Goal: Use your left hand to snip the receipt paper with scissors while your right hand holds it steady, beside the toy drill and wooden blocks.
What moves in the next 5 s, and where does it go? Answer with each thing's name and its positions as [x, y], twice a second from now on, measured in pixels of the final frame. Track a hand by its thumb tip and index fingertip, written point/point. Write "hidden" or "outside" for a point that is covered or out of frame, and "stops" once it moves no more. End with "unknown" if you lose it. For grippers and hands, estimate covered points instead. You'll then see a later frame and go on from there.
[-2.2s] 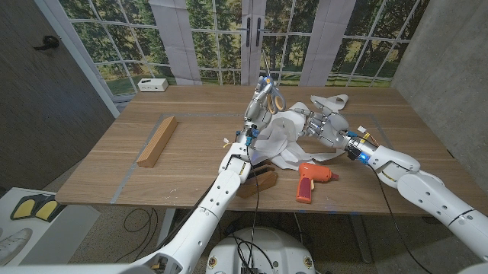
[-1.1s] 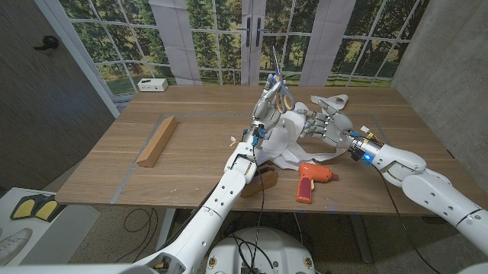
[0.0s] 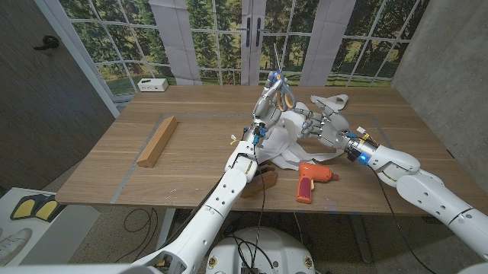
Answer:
left hand: [281, 81]/[274, 74] [282, 80]/[275, 73] [282, 80]/[276, 72] [280, 80]/[274, 72] [279, 80]/[273, 72] [280, 81]/[274, 73] [283, 82]/[276, 74] [285, 83]/[279, 74] [287, 83]/[282, 75] [288, 83]/[284, 75] [290, 83]/[286, 75]
right hand: [315, 101]/[294, 110] [314, 102]/[294, 110] [314, 102]/[293, 109] [313, 103]/[293, 109] [312, 104]/[292, 109] [308, 105]/[291, 110] [306, 104]/[289, 110] [303, 104]/[289, 109] [300, 105]/[289, 109] stops

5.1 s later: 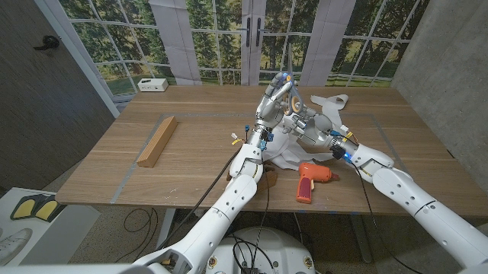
left hand: [291, 83]/[287, 75] [292, 83]/[289, 75] [293, 83]/[290, 75] [293, 83]/[291, 76] [294, 84]/[291, 77] [294, 84]/[292, 78] [295, 85]/[294, 79] stops
right hand: [299, 107]/[287, 110] [298, 107]/[286, 111] [297, 107]/[285, 111] [297, 107]/[285, 111] [297, 107]/[285, 112] [297, 107]/[283, 113] [297, 108]/[281, 114] [298, 108]/[278, 116] [300, 108]/[275, 115] stops

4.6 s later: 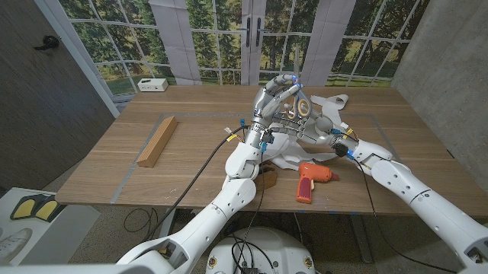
grey and orange scissors: [298, 94] [299, 95] [300, 96] [302, 97] [303, 98] [303, 99] [305, 101] [307, 103] [311, 103] [315, 101] [323, 99]
left hand: [299, 86]/[296, 79] [299, 87]/[297, 81] [301, 89]/[299, 83] [304, 92]/[303, 84] [306, 93]/[304, 84] [307, 94]/[304, 84] [303, 89]/[300, 79] [298, 83]/[294, 71] [290, 79]/[286, 66] [281, 76]/[278, 61] [266, 78]/[262, 61]
right hand: [302, 108]/[273, 115] [302, 110]/[272, 116] [303, 112]/[272, 118] [303, 114]/[272, 121] [303, 115]/[272, 122] [305, 117]/[273, 123] [307, 119]/[274, 123] [309, 121]/[275, 123] [312, 120]/[278, 121] [316, 116]/[283, 117] [321, 114]/[288, 115]

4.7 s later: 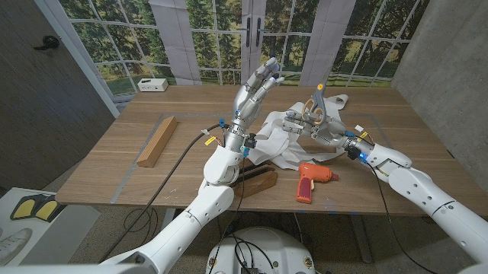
grey and orange scissors: [317, 100] [326, 99] [331, 99] [329, 100] [327, 100] [323, 102] stops
left hand: [278, 75]/[274, 59] [258, 80]/[254, 62] [242, 85]/[238, 66] [234, 91]/[228, 72] [225, 97]/[218, 79] [222, 101]/[214, 84] [222, 104]/[214, 87] [222, 107]/[215, 90] [222, 110]/[215, 93] stops
right hand: [318, 115]/[285, 116] [323, 113]/[290, 115] [326, 113]/[294, 115] [325, 114]/[296, 117] [324, 115]/[297, 119] [322, 116]/[300, 123] [322, 118]/[305, 123] [322, 119]/[308, 123] [325, 117]/[308, 123] [330, 114]/[307, 123] [335, 111]/[307, 124]

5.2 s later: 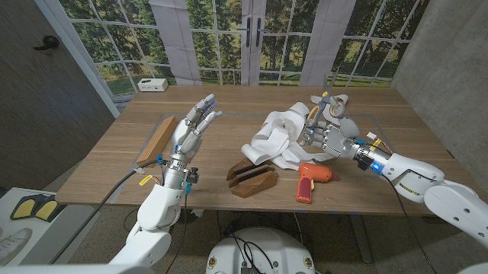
grey and orange scissors: [325, 103] [328, 102] [329, 103] [330, 105] [329, 108] [326, 111] [323, 112] [323, 114] [321, 115] [317, 116] [311, 118]
left hand: [220, 113]/[213, 95] [220, 113]/[212, 95] [216, 109]/[210, 91] [213, 107]/[209, 89] [217, 108]/[215, 90] [226, 110]/[223, 91] [234, 112]/[229, 92] [239, 113]/[235, 93] [244, 114]/[239, 94] stops
right hand: [336, 110]/[307, 124] [341, 107]/[309, 124] [342, 108]/[310, 126] [344, 111]/[311, 128] [342, 115]/[311, 132] [339, 118]/[309, 134] [336, 119]/[307, 135] [336, 122]/[307, 138] [335, 124]/[305, 139] [331, 126]/[302, 141] [325, 127]/[297, 143]

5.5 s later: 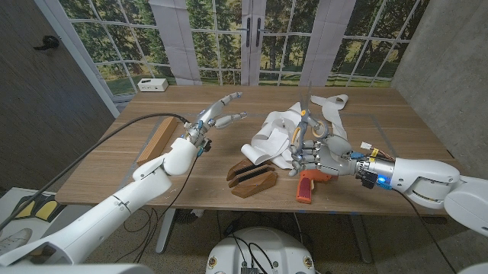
grey and orange scissors: [306, 120] [305, 123] [304, 125] [303, 128] [302, 130] [301, 130] [300, 131] [298, 132] [297, 132] stops
left hand: [247, 114]/[242, 94] [250, 114]/[244, 93] [252, 114]/[247, 93] [255, 114]/[251, 92] [261, 115]/[256, 94] [266, 118]/[259, 96] [266, 120]/[264, 97] [267, 122]/[268, 99] [268, 124]/[271, 103] [269, 125]/[275, 105] [271, 123]/[277, 104]
right hand: [319, 129]/[292, 145] [318, 132]/[291, 148] [318, 135]/[291, 151] [318, 137]/[290, 153] [316, 140]/[290, 155] [315, 140]/[289, 155] [314, 141]/[288, 155] [312, 141]/[287, 156] [310, 142]/[284, 157] stops

